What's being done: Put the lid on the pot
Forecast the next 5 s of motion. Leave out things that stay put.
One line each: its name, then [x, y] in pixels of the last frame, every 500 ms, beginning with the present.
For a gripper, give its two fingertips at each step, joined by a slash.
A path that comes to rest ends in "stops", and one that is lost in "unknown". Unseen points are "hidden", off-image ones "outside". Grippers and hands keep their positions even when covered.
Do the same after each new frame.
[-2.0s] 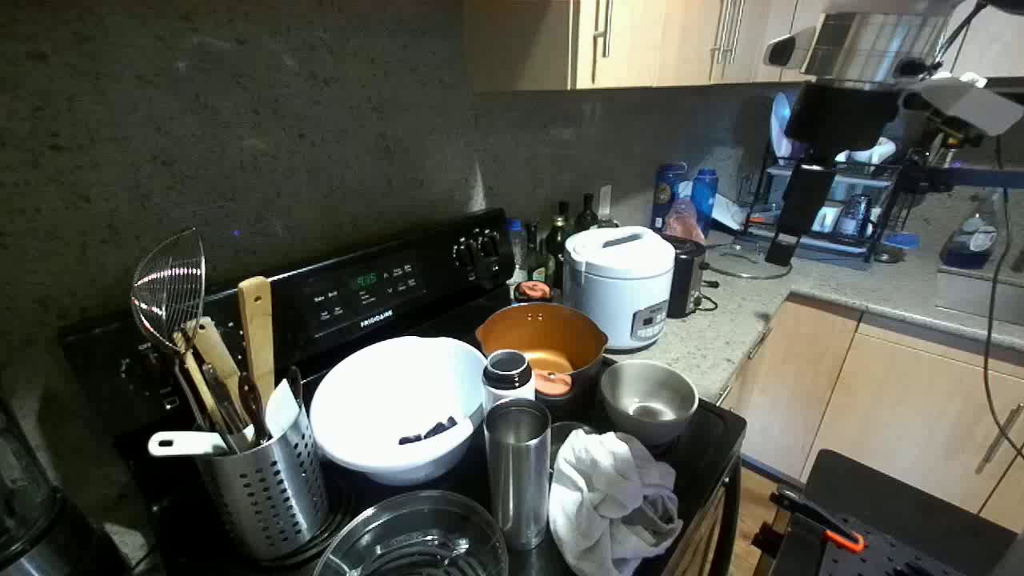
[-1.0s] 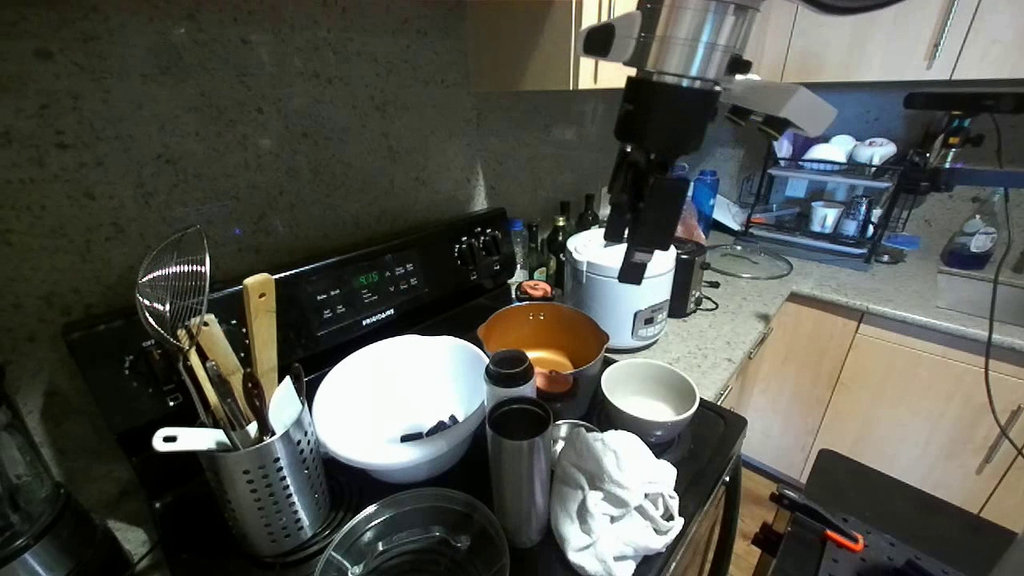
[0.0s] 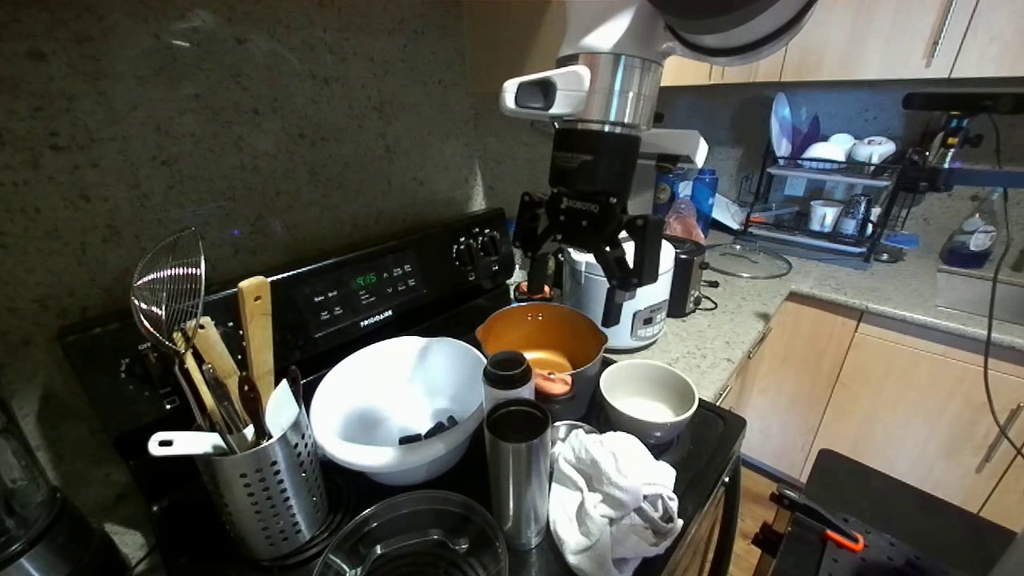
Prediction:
gripper: [535, 294]/[604, 323] [519, 375]/[611, 403] [491, 454]/[588, 494] [444, 463]/[520, 521] [427, 484]/[493, 550] [435, 475]/[498, 538] [452, 493]/[510, 551] [420, 517]/[475, 574] [399, 518]/[448, 574] [384, 509]/[429, 567] [404, 516]/[444, 564]

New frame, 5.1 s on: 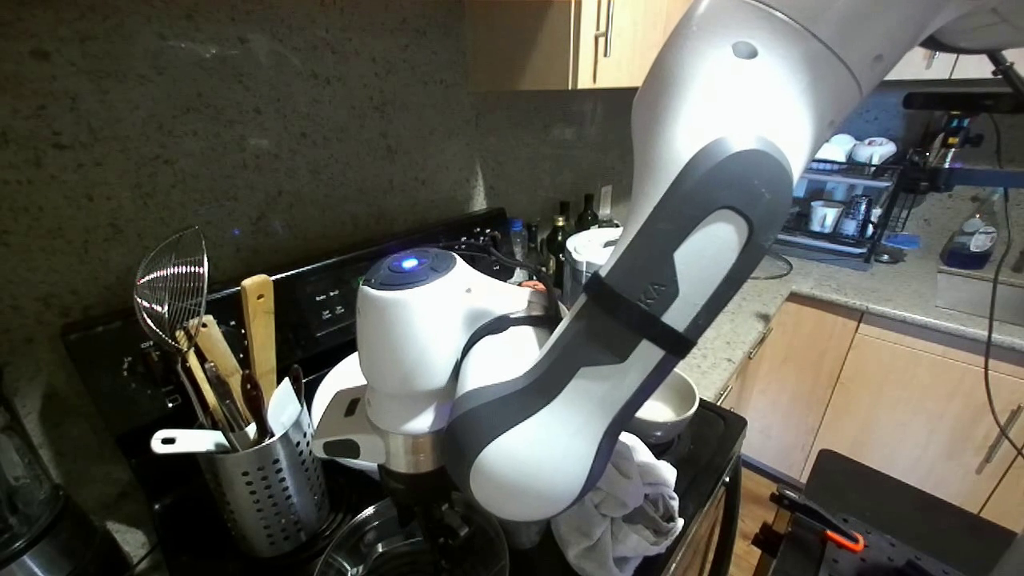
glass pot lid: [410, 565] [408, 567] [406, 571] [403, 574] [357, 570] [333, 511] [366, 411] [424, 308] [471, 282] [503, 282] [506, 290]
gripper: [407, 520]/[444, 563] [422, 538]/[433, 552] [425, 542]/[432, 550] [411, 570]/outside [367, 527]/[374, 537] [334, 452]/[341, 462] [376, 338]/[381, 345] [439, 250]/[442, 255] [481, 235]/[483, 239] [514, 242]/[516, 246] [514, 255]/[515, 259]

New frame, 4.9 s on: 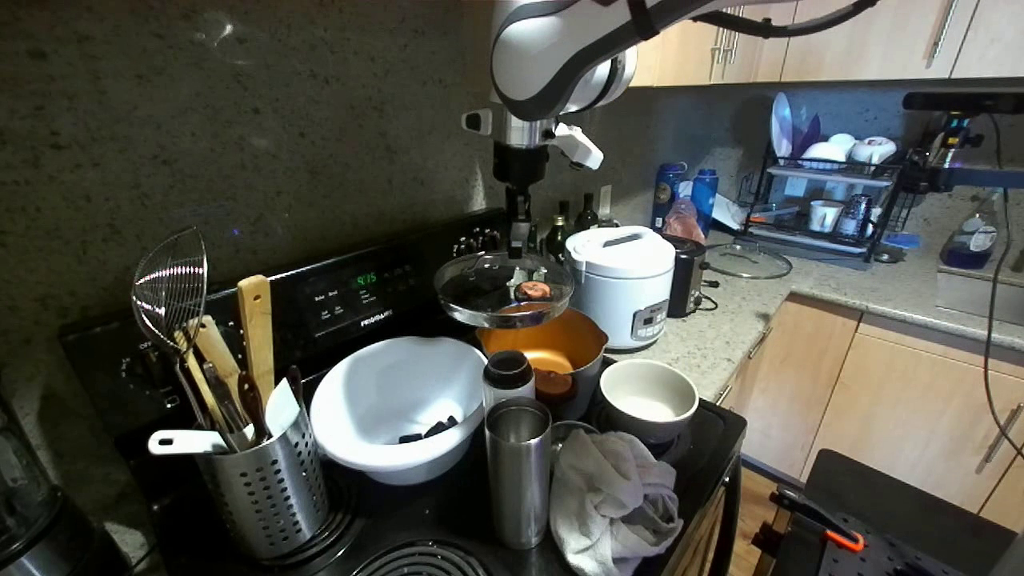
glass pot lid: [504, 288] [513, 296] [530, 314] [534, 322] [536, 326] [536, 326] [537, 326] [540, 328] stops
gripper: [514, 252]/[515, 256] [523, 260]/[523, 264] [539, 279]/[540, 283] [543, 289]/[544, 293] [545, 296]/[546, 300] [545, 296]/[546, 300] [546, 295]/[548, 300] [549, 296]/[550, 301] [554, 301]/[556, 306] [555, 300]/[556, 306] [559, 287]/[567, 310]

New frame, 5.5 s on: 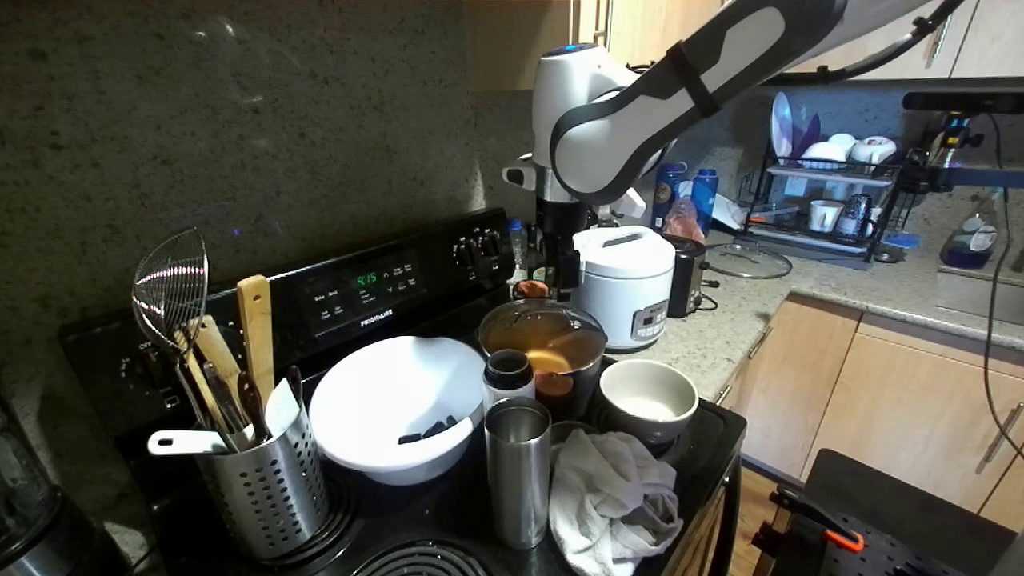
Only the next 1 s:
gripper: [552, 266]/[564, 298] [569, 249]/[577, 282] [601, 220]/[604, 262]

